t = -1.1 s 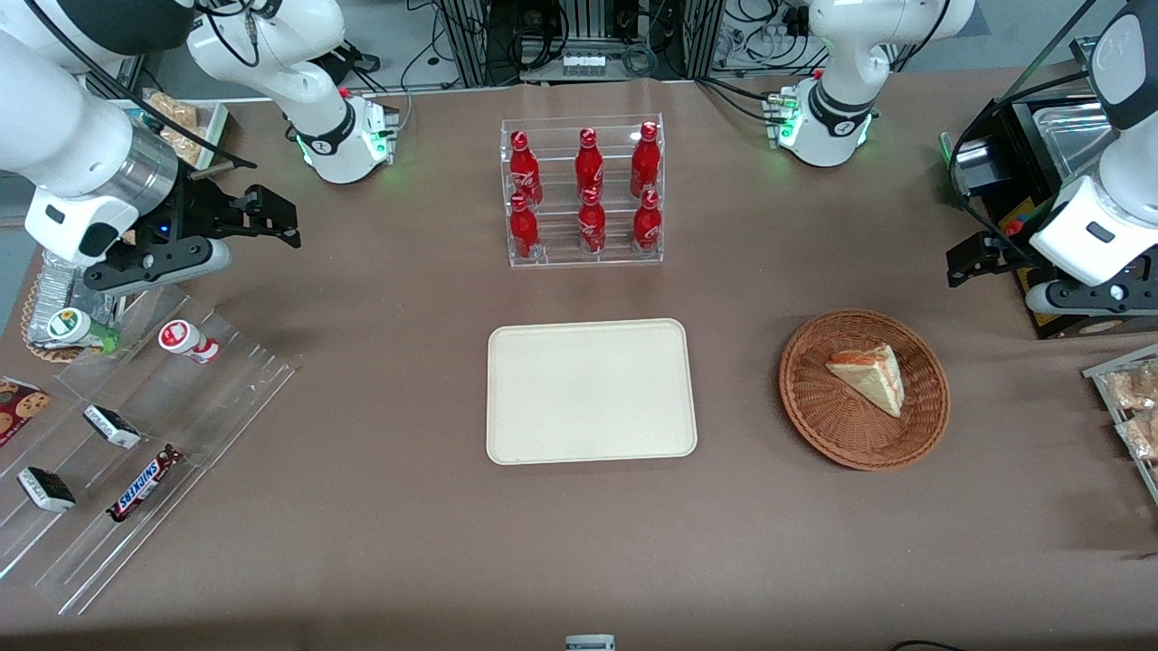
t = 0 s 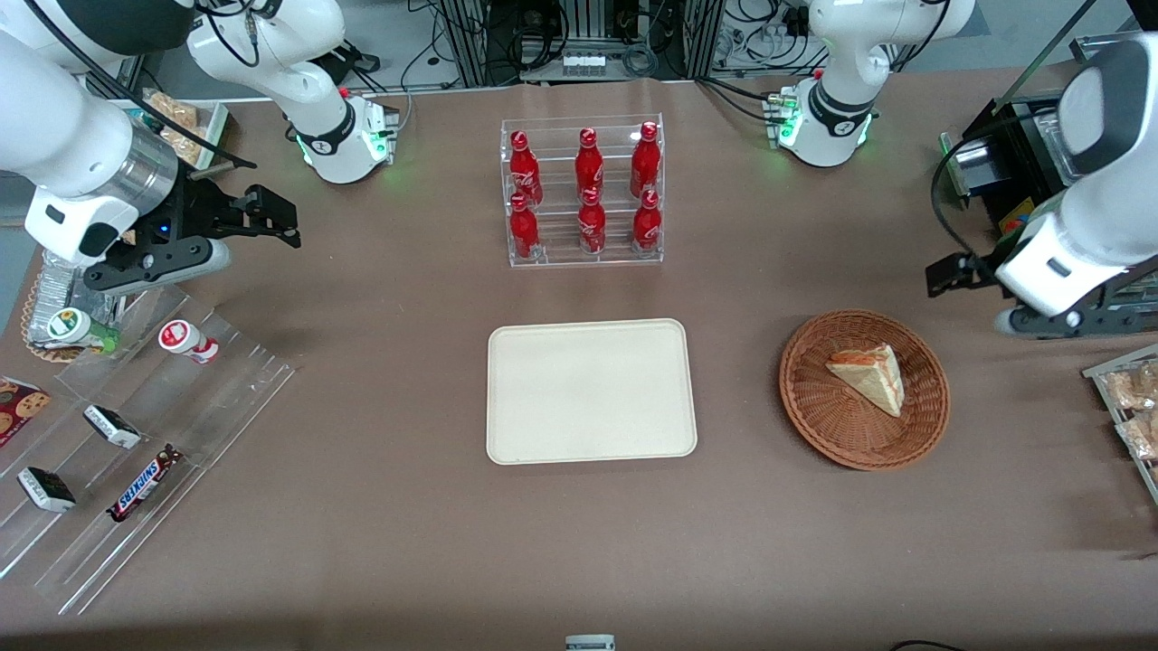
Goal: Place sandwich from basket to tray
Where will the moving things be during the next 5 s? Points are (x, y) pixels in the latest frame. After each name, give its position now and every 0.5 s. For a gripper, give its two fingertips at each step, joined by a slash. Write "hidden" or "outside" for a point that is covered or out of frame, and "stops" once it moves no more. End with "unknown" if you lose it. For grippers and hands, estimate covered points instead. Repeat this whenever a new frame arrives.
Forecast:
triangular sandwich: (870, 376) (870, 376) (870, 376) (870, 379) (843, 395) (699, 410) (618, 410) (599, 400) stops
gripper: (934, 292)/(1003, 292) (886, 348)/(941, 340) (880, 372)/(908, 334) (874, 381)/(884, 357) (848, 393)/(853, 384) (689, 396)/(696, 393) (607, 384)/(615, 383) (593, 387)/(613, 383) (615, 380)/(672, 367) (762, 382)/(820, 361) (895, 332)/(959, 319)

